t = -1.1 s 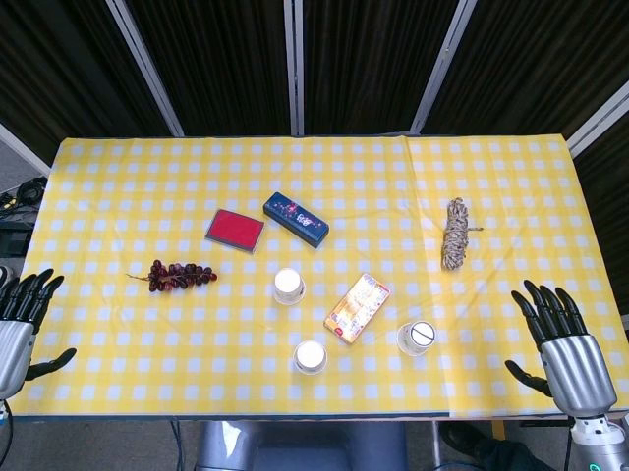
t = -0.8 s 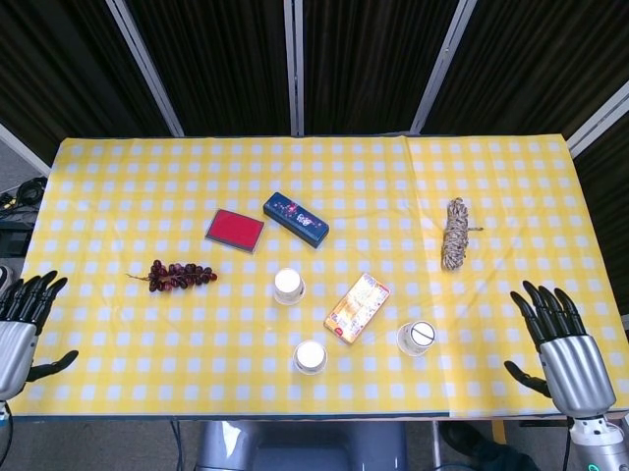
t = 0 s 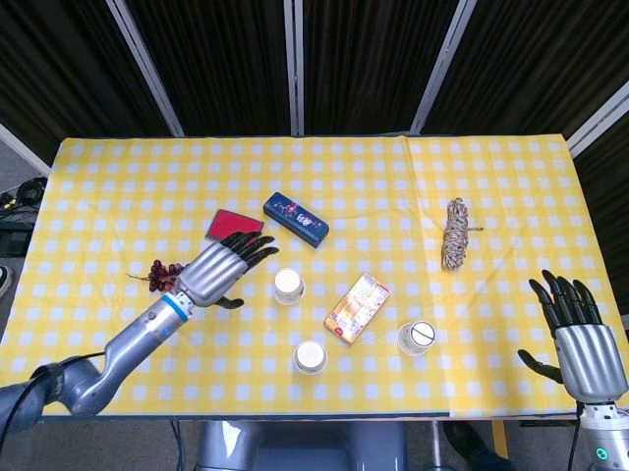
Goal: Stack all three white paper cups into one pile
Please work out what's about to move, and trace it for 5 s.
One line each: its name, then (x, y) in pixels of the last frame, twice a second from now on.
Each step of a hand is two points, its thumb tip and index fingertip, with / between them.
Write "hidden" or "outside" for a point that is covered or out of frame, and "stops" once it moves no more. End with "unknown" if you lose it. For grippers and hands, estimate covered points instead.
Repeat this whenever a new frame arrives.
white paper cup: (289, 287) (289, 287) (288, 287) (289, 286) (305, 333) (306, 352) (310, 356) stops
left robot hand: (243, 302)/(278, 250) (280, 302)/(311, 268) (282, 300)/(306, 269) (282, 299)/(304, 267) (294, 345)/(314, 322) (293, 364)/(324, 342) (294, 360)/(349, 329) (282, 345)/(338, 303) (194, 320)/(218, 261) (104, 307)/(98, 234) (95, 315)/(89, 242)
right robot hand: (519, 351)/(530, 281) (531, 347)/(545, 275) (534, 345)/(549, 275) (533, 345)/(549, 275) (529, 346)/(544, 276) (532, 345)/(547, 274) (532, 345)/(548, 274) (533, 345)/(548, 275) (519, 347)/(529, 276) (485, 348)/(482, 282) (431, 348)/(406, 297)

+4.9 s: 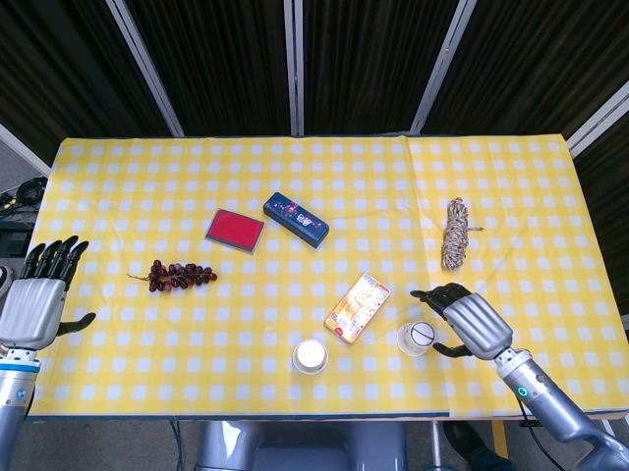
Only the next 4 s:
white paper cup with black line: (416, 339) (416, 339) (416, 339) (411, 333) (354, 341) (316, 351) (311, 355) stops
right robot hand: (433, 345)/(411, 292) (423, 355)/(394, 309) (423, 350)/(402, 317) (418, 344)/(400, 314) (365, 356)/(337, 328) (330, 365)/(297, 341) (320, 371)/(285, 347) (328, 366)/(283, 339) (386, 343)/(340, 296)

